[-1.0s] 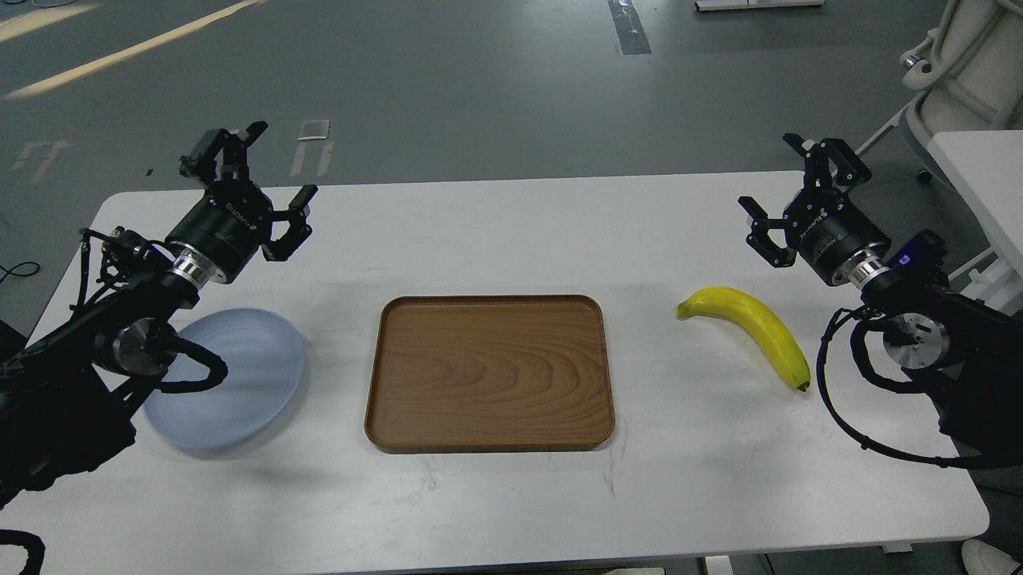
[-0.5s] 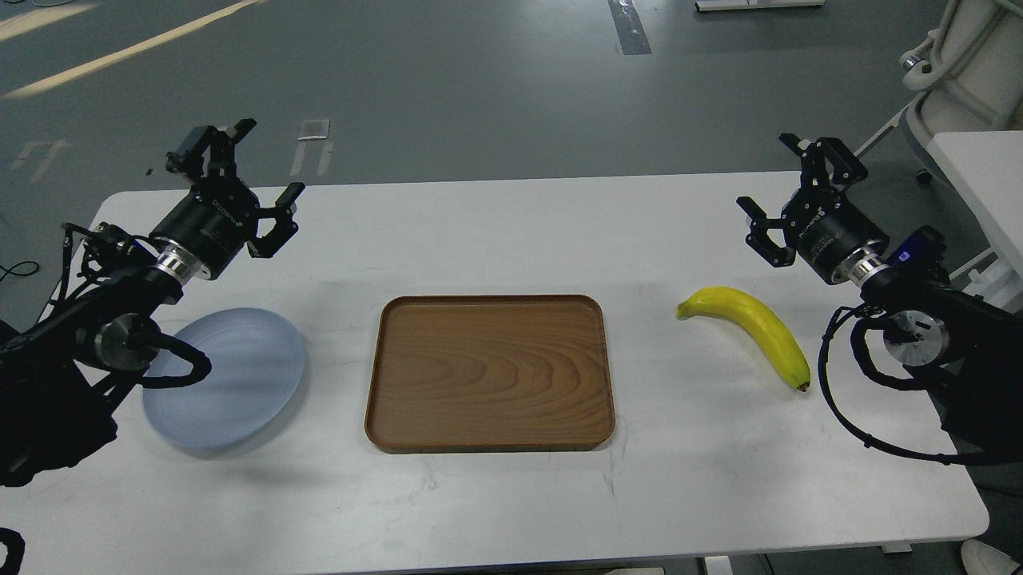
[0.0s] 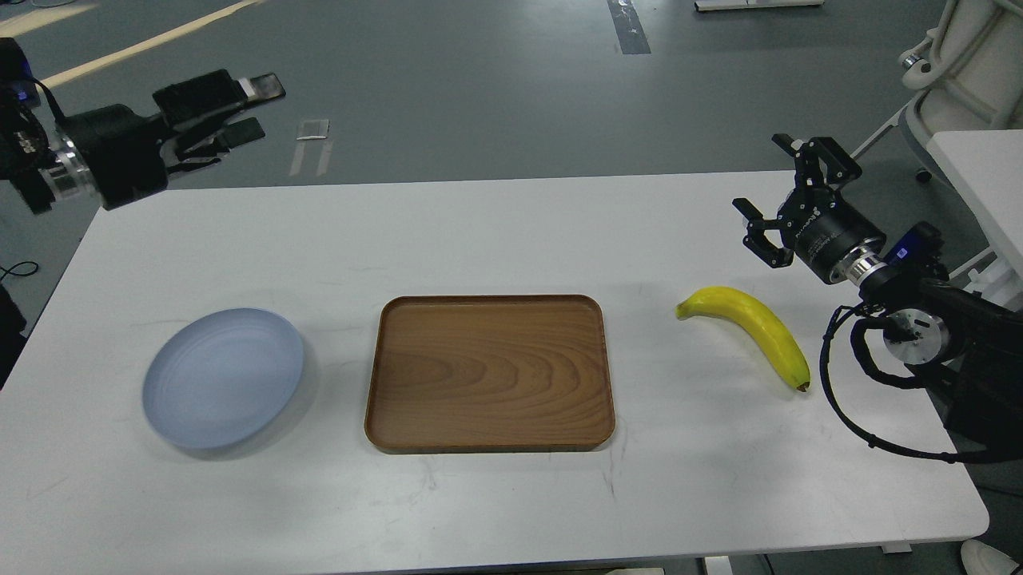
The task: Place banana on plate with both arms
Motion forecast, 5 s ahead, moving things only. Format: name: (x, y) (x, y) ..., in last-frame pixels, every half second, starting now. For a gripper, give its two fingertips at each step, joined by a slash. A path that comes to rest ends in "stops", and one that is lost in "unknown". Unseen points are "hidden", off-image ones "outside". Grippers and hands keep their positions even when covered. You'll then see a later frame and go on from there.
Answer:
light blue plate: (224, 379) (224, 379) (224, 379) (225, 378) (237, 365) (307, 289) (436, 326) (492, 357) stops
robot's left gripper: (278, 81)/(261, 121) (192, 313)/(136, 295) (184, 354)/(136, 355) (169, 364)/(157, 365) (160, 363)/(160, 363) (259, 248)/(259, 248) (445, 278)/(445, 278) (445, 311)/(445, 311) (480, 291)/(434, 276) (291, 35)/(311, 104) (156, 113)/(206, 172)
robot's right gripper: (783, 136)/(743, 194) (776, 126)/(737, 186) (776, 129)/(737, 189) (774, 132)/(736, 191) (773, 129)/(735, 189) (781, 127)/(742, 187) (787, 131)/(749, 191) (809, 130)/(770, 190) (823, 127)/(783, 188) (844, 125)/(804, 186) (818, 160)/(831, 210)

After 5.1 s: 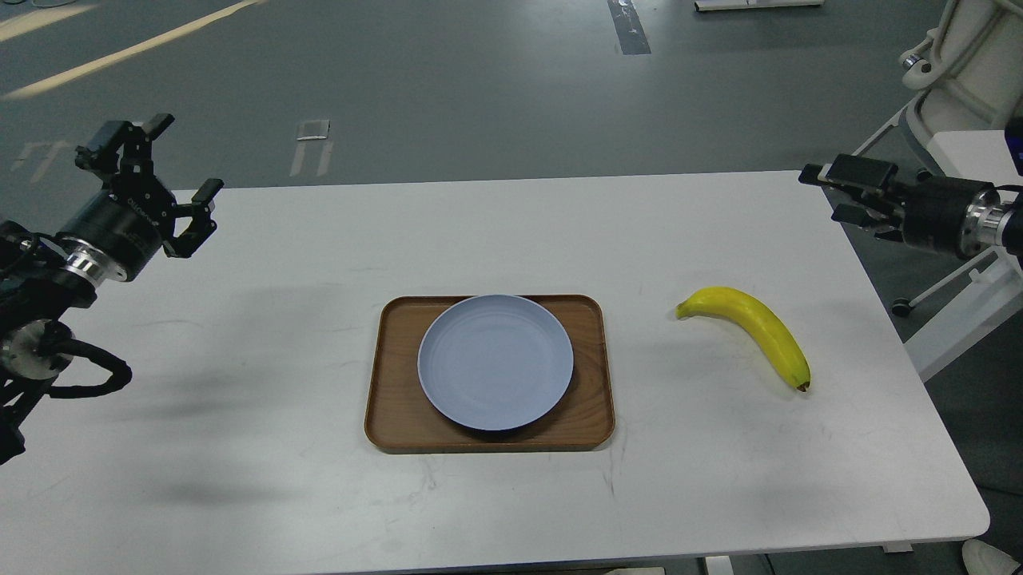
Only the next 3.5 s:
yellow banana: (753, 329) (753, 329) (752, 330) (735, 300) (699, 223) (525, 298) (510, 334) (505, 343)
robot's right gripper: (811, 166)/(834, 209) (749, 304)/(800, 288) (738, 331)/(769, 319) (758, 319)/(758, 319) (673, 213)/(673, 213) (514, 303)/(514, 303) (500, 329)/(539, 308) (527, 168)/(573, 182)

